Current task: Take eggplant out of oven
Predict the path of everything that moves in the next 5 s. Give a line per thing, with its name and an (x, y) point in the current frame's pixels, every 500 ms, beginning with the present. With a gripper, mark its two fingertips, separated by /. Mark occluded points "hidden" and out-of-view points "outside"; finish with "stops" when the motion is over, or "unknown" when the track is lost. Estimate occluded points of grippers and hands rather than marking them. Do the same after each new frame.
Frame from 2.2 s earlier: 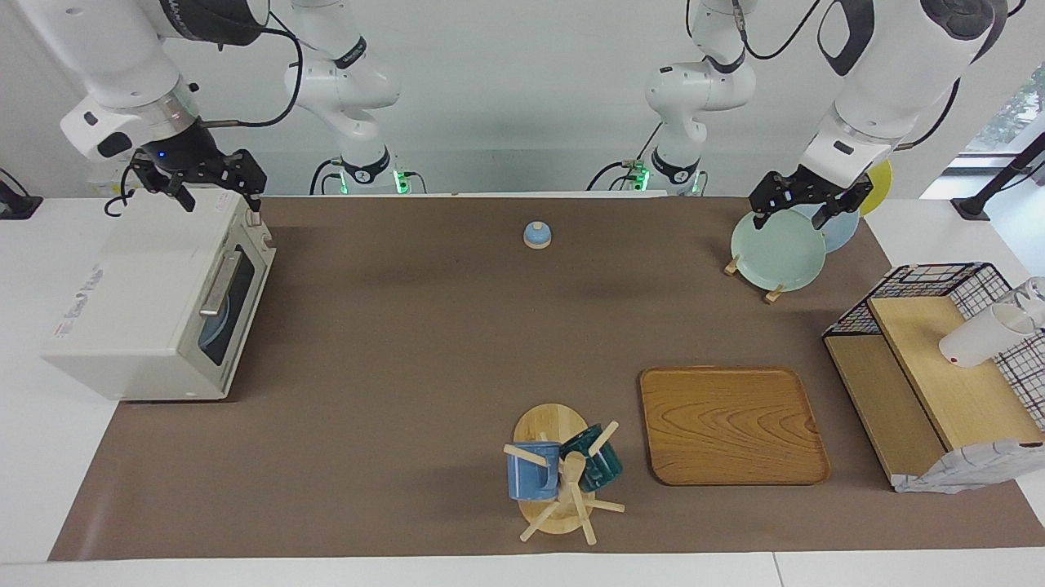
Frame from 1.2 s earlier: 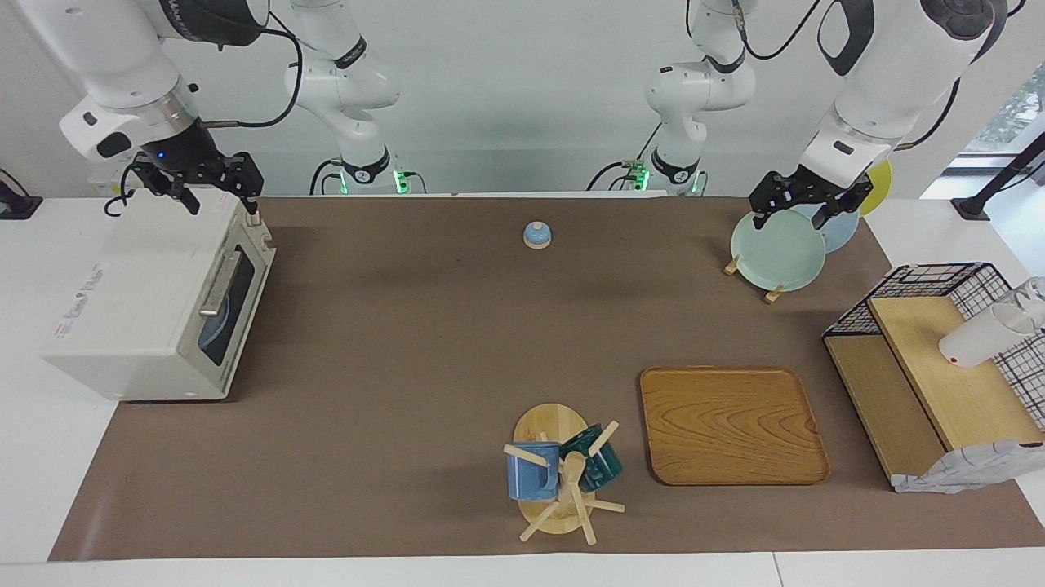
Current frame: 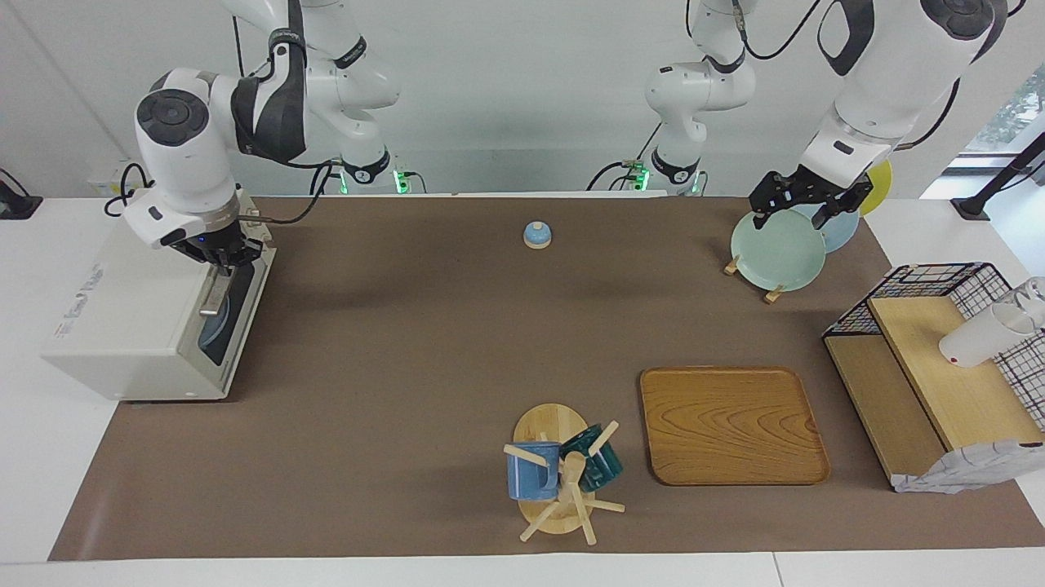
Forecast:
toaster oven door: (230, 308) (232, 308) (235, 308) (255, 314) (272, 321) (283, 329) stops
robot's right gripper: (225, 272)/(226, 272) (225, 275)/(225, 275) (247, 281)/(247, 281) (296, 299)/(296, 299) (321, 317)/(322, 317) (332, 332)/(332, 332) (339, 329)/(344, 329) (273, 300)/(303, 305) (262, 307)/(289, 311) (264, 315)/(287, 317) (272, 313)/(275, 313)

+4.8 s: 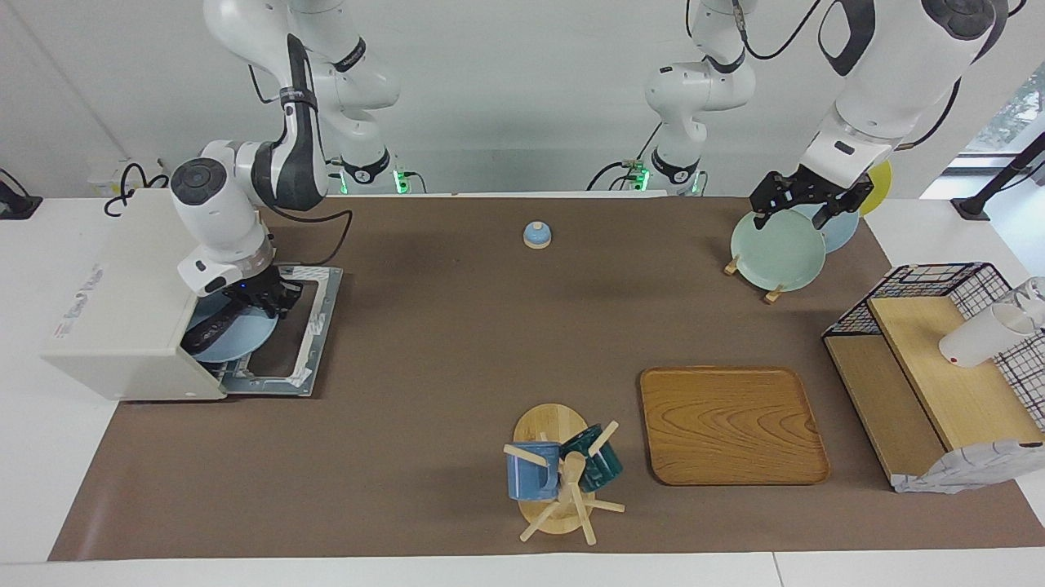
light blue plate: (233, 323) (249, 323) (360, 300) (435, 286) (512, 293) (536, 302) stops
dark purple eggplant: (215, 323) (237, 324) (348, 302) (424, 286) (502, 292) (526, 297) stops
robot's left gripper: (762, 224)/(817, 222) (762, 224)/(817, 222) (762, 224)/(817, 222) (762, 224)/(817, 222) (762, 224)/(817, 222) (762, 224)/(817, 223) (767, 229)/(822, 227) (718, 245)/(775, 249) (605, 256)/(656, 271) (541, 277)/(582, 296) (521, 290)/(558, 310)
robot's right gripper: (271, 315)/(283, 316) (294, 308)/(296, 308) (411, 289)/(412, 289) (526, 281)/(527, 281) (571, 294)/(572, 294) (569, 296)/(581, 297) (485, 314)/(489, 315) (399, 327)/(399, 327) (357, 341)/(358, 341) (342, 341)/(342, 341) (335, 341)/(336, 341)

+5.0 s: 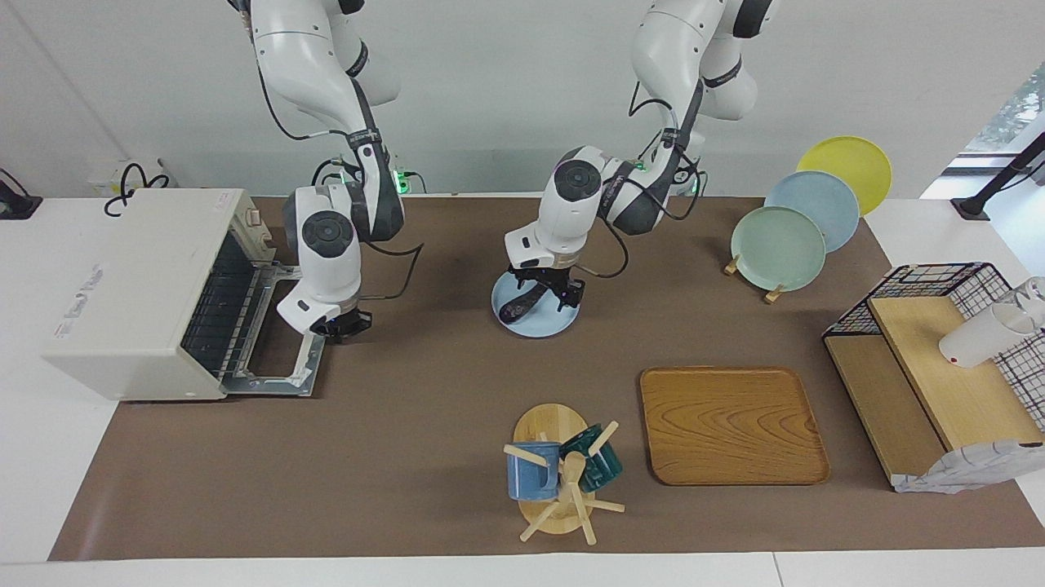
toaster oven door: (284, 329) (280, 326) (265, 319) (237, 309) stops
dark purple eggplant: (526, 297) (526, 297) (526, 297) (527, 300) (540, 308) (622, 329) (680, 350) (739, 417) (748, 427) stops
robot's left gripper: (521, 289)/(558, 309) (512, 288)/(548, 309) (511, 291)/(545, 311) (520, 299)/(539, 310) (541, 309)/(554, 315) (617, 325)/(633, 329) (703, 366)/(719, 367) (744, 425)/(759, 424) (745, 426)/(763, 425) (758, 399)/(807, 397) (793, 288)/(847, 286)
robot's right gripper: (336, 341)/(337, 341) (325, 333)/(326, 333) (275, 303)/(275, 303) (238, 287)/(239, 287) (223, 248)/(225, 248) (231, 247)/(269, 245) (214, 238)/(273, 236) (208, 234)/(268, 233) stops

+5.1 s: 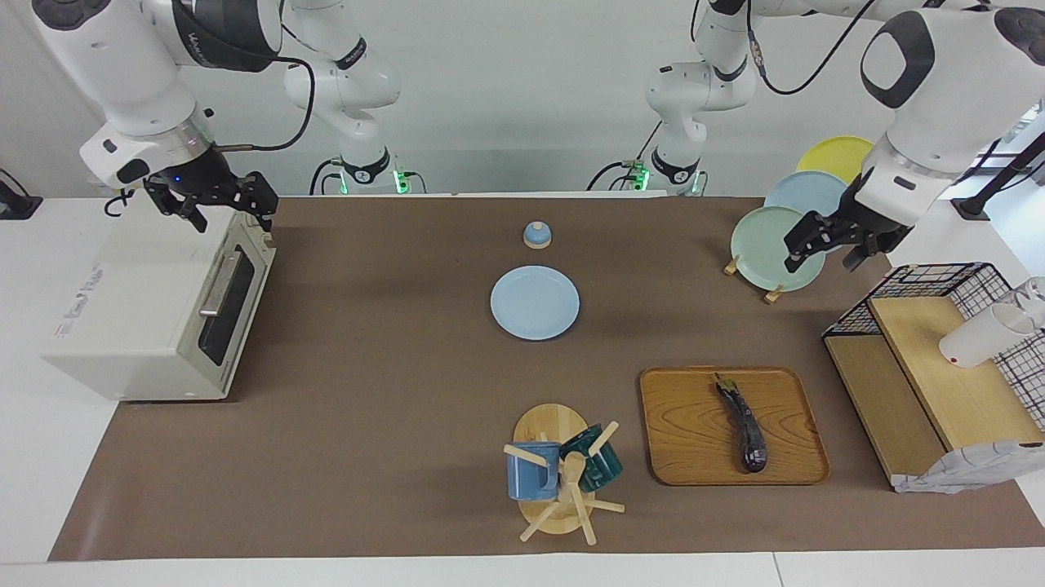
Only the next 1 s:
robot's left gripper: (794, 269)/(848, 267) (773, 229)/(825, 226) (774, 222)/(828, 218)

